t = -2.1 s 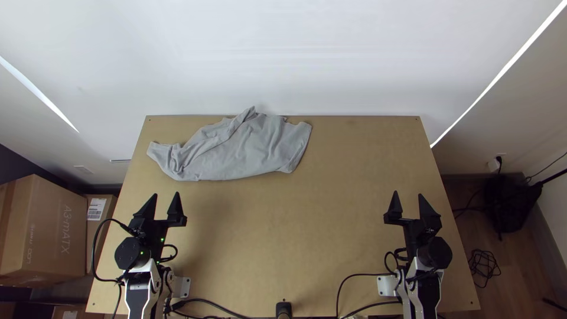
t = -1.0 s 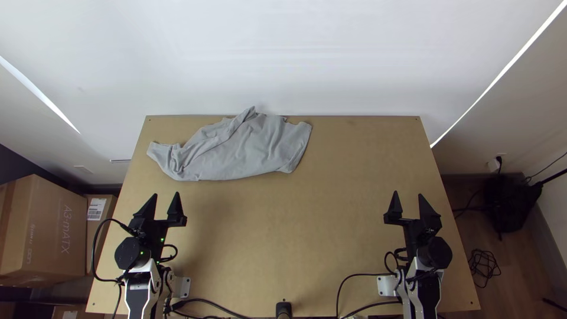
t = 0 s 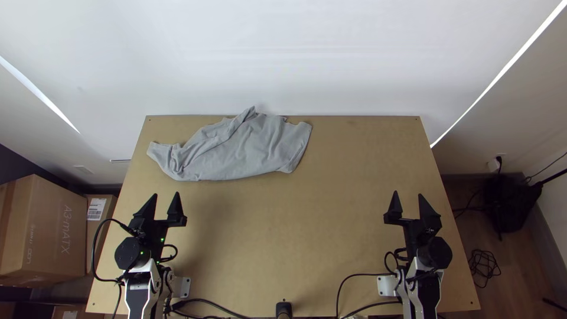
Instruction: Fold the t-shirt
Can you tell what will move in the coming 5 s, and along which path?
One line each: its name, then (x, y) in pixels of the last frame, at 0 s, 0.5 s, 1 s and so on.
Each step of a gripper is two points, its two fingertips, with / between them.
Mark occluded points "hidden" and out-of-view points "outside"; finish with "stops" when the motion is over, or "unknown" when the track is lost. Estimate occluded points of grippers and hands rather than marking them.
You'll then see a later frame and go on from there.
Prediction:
grey t-shirt: (237, 149) (237, 149) (237, 149) (237, 149) (237, 149) (237, 149) (237, 149) (237, 149) (239, 149) (247, 151) (254, 152)
robot's left gripper: (160, 194)/(184, 194) (160, 194)/(183, 193) (160, 196)/(183, 194) (151, 188)/(176, 185) (145, 171)/(170, 166) (155, 163)/(179, 157) (162, 159)/(184, 153) (166, 164)/(187, 159) (167, 156)/(190, 151) (207, 157)/(207, 157) (234, 199)/(234, 199)
robot's right gripper: (394, 190)/(420, 193) (394, 190)/(420, 194) (388, 191)/(415, 193) (387, 178)/(416, 176) (371, 152)/(400, 148) (347, 139)/(375, 133) (331, 130)/(356, 127) (326, 122)/(352, 121) (333, 118)/(358, 118) (336, 119)/(361, 121) (338, 119)/(363, 121)

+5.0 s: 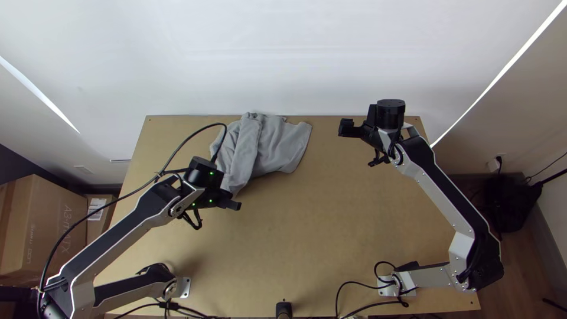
robot's left gripper: (234, 199)/(234, 199) (219, 188)/(240, 196) (200, 166)/(220, 162) (200, 180)/(219, 177) (202, 192)/(221, 190) (199, 195)/(218, 192) (194, 174)/(194, 174) (187, 174)/(187, 174) (176, 179)/(198, 176) (185, 178)/(188, 177) (186, 180)/(186, 180)
robot's right gripper: (338, 119)/(363, 121) (339, 121)/(364, 123) (338, 125)/(362, 130) (336, 124)/(360, 130) (334, 124)/(357, 129) (328, 127)/(352, 132) (291, 117)/(314, 119) (258, 132)/(279, 134) (246, 136)/(265, 138) (240, 148)/(258, 149) (233, 147)/(251, 147)

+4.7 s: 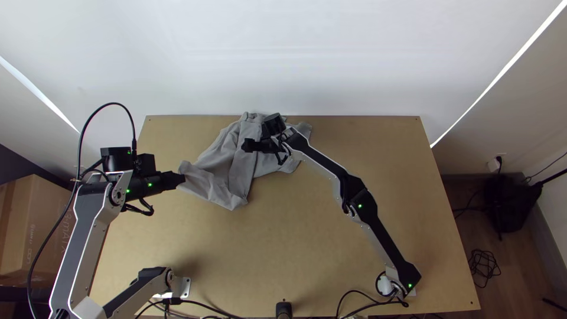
grey t-shirt: (246, 157) (247, 156) (247, 155) (256, 159) (264, 166) (266, 168) (266, 168) (266, 168) (265, 167) (260, 158) (249, 139)
robot's left gripper: (185, 179)/(188, 179) (186, 180)/(186, 180) (183, 179)/(183, 179) (185, 185)/(185, 185) (189, 188)/(189, 188) (179, 188)/(200, 184) (179, 189)/(199, 184) (189, 186)/(189, 186) (188, 186)/(188, 186) (180, 169)/(180, 169) (125, 119)/(125, 119)
robot's right gripper: (238, 147)/(256, 148) (234, 147)/(252, 148) (262, 139)/(281, 144) (305, 152)/(326, 155) (317, 184)/(338, 185) (338, 203)/(358, 187) (333, 210)/(350, 191) (325, 207)/(341, 189) (323, 203)/(338, 186) (339, 171)/(361, 159) (356, 117)/(386, 107)

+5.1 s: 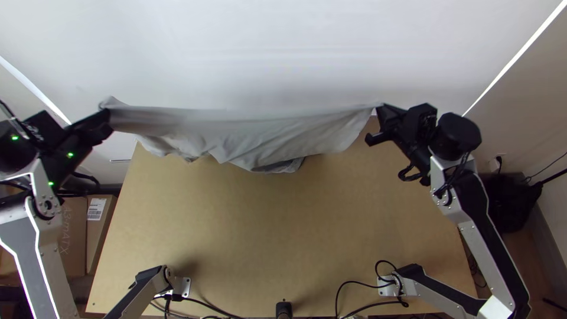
grey t-shirt: (246, 136) (219, 144) (228, 160) (249, 171) (255, 172) (256, 172) (255, 171) (255, 165) (257, 151) (263, 160) (268, 168)
robot's left gripper: (113, 111)/(113, 111) (52, 88)/(52, 88) (108, 109)/(108, 109) (160, 134)/(160, 134) (204, 134)/(204, 134) (229, 124)/(229, 124) (247, 120)/(247, 120) (246, 102)/(246, 102) (192, 43)/(217, 39) (221, 30)/(221, 30) (299, 83)/(299, 83)
robot's right gripper: (360, 104)/(391, 95) (367, 60)/(403, 51) (348, 120)/(377, 112) (348, 126)/(372, 124) (338, 125)/(358, 127) (349, 128)/(368, 132) (357, 139)/(377, 144) (344, 147)/(367, 146) (330, 112)/(357, 105) (268, 181)/(290, 154) (250, 234)/(266, 206)

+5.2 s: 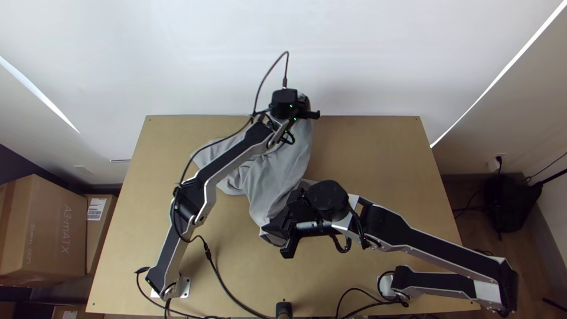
robot's left gripper: (309, 99)/(313, 100) (310, 112)/(333, 118) (299, 109)/(322, 115) (278, 132)/(302, 144) (269, 213)/(285, 235) (266, 249)/(283, 271) (269, 261)/(288, 281) (274, 265)/(292, 286) (273, 264)/(291, 285) (272, 231)/(292, 248) (264, 214)/(285, 229)
robot's right gripper: (251, 242)/(266, 216) (260, 251)/(275, 227) (285, 194)/(306, 181) (338, 145)/(358, 149) (346, 152)/(364, 161) (353, 161)/(370, 171) (354, 164)/(371, 175) (356, 165)/(373, 177) (350, 146)/(365, 161) (326, 122)/(341, 133) (309, 136)/(325, 144)

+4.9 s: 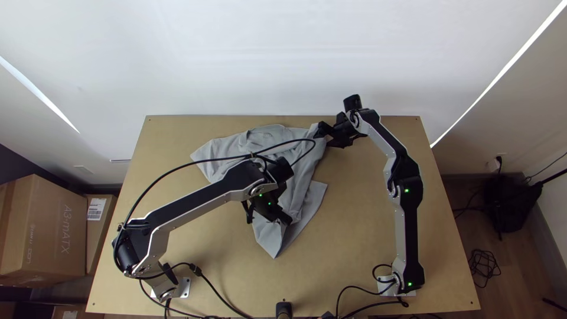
grey t-shirt: (272, 176) (276, 175) (285, 180) (285, 175) (285, 175) (285, 175) (284, 168) (287, 157) (291, 134) (294, 112) (295, 129)
robot's left gripper: (265, 216)/(286, 230) (261, 210)/(283, 223) (252, 200)/(274, 212) (227, 176)/(251, 181) (234, 176)/(234, 176) (232, 175)/(232, 175) (226, 167)/(226, 167) (199, 141)/(199, 141) (167, 102)/(167, 102) (123, 81)/(123, 81) (46, 84)/(46, 84)
robot's right gripper: (310, 135)/(326, 144) (327, 151)/(343, 160) (359, 176)/(379, 184) (362, 139)/(379, 146) (340, 151)/(355, 156) (329, 158)/(345, 162) (327, 164)/(343, 168) (356, 139)/(374, 143) (389, 94)/(417, 95) (434, 55)/(467, 62) (503, 84)/(537, 82)

